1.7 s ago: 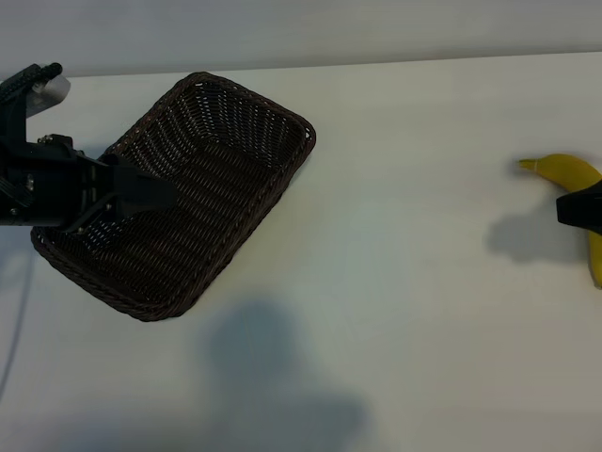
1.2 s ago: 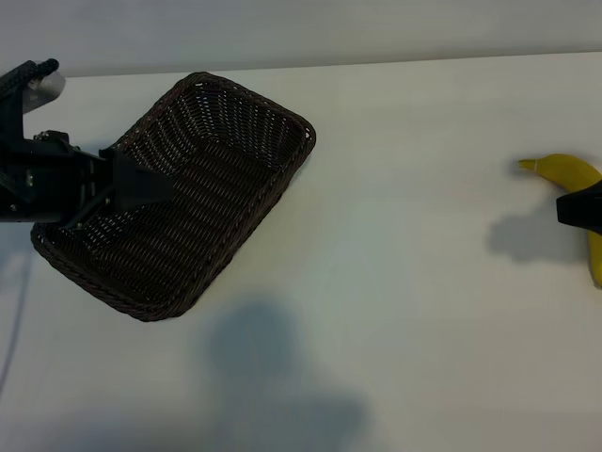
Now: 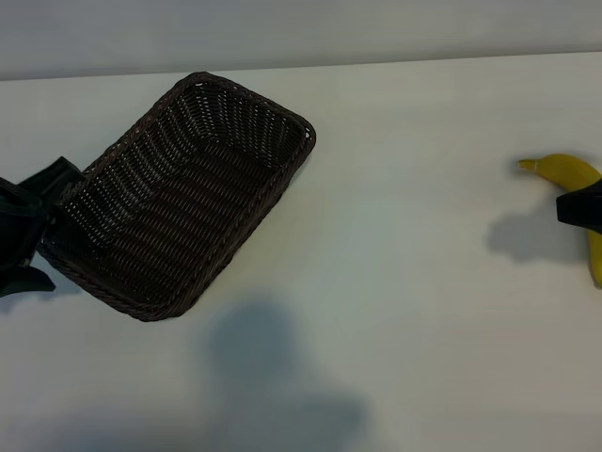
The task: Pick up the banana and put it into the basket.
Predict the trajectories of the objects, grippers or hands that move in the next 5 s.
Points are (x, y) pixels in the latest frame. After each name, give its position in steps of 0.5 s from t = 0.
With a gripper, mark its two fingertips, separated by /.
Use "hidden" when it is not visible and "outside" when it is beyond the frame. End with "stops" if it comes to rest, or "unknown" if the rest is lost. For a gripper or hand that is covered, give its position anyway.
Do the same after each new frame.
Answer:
dark brown wicker basket: (176, 196) (176, 196) (176, 196) (181, 195) (208, 171) (258, 176) (316, 206) (337, 215) stops
left gripper: (55, 286)/(83, 239) (68, 293)/(100, 251) (94, 310)/(122, 258) (101, 299)/(114, 273) (99, 253)/(117, 236) (131, 223)/(151, 218) (189, 218)/(210, 223) (214, 220)/(237, 225) (206, 212)/(238, 214) (137, 174)/(184, 177) (0, 156)/(26, 158)

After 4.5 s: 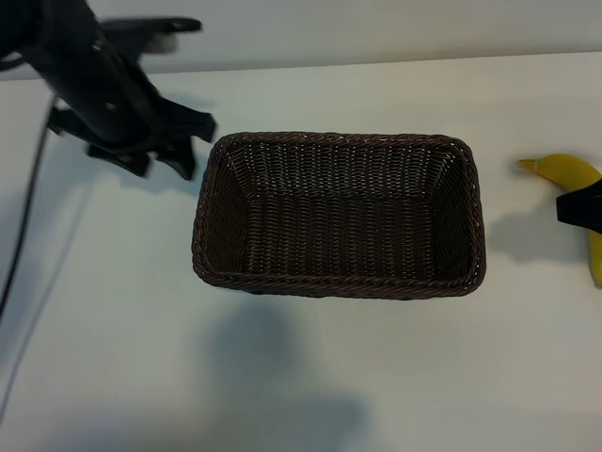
yellow banana: (583, 204) (583, 204) (583, 204) (583, 204) (583, 204) (583, 204) (583, 204) (583, 204) (585, 196) (593, 163) (600, 130)
left gripper: (143, 175)/(190, 178) (5, 157)/(33, 159) outside outside outside outside outside outside outside outside outside
right gripper: (559, 220)/(558, 201) (559, 220)/(558, 201) (559, 220)/(558, 201) (558, 222)/(557, 202) (559, 218)/(559, 198) (565, 206)/(564, 186) (580, 185)/(579, 167) (596, 168)/(597, 150) (584, 215)/(600, 192) outside outside

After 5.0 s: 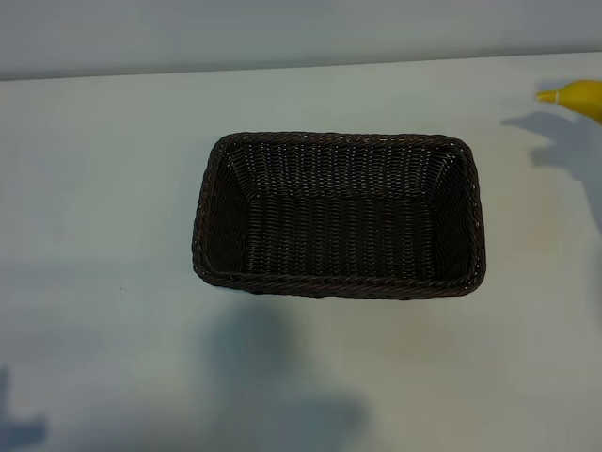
yellow banana: (600, 126) (512, 166) (371, 181) (348, 201) (346, 209) (347, 218) stops
right gripper: outside (518, 183)/(505, 155) (372, 204)/(382, 170) (348, 225)/(360, 193) (345, 226)/(362, 193) (392, 175)/(411, 162) (569, 110)/(587, 97) outside outside outside outside

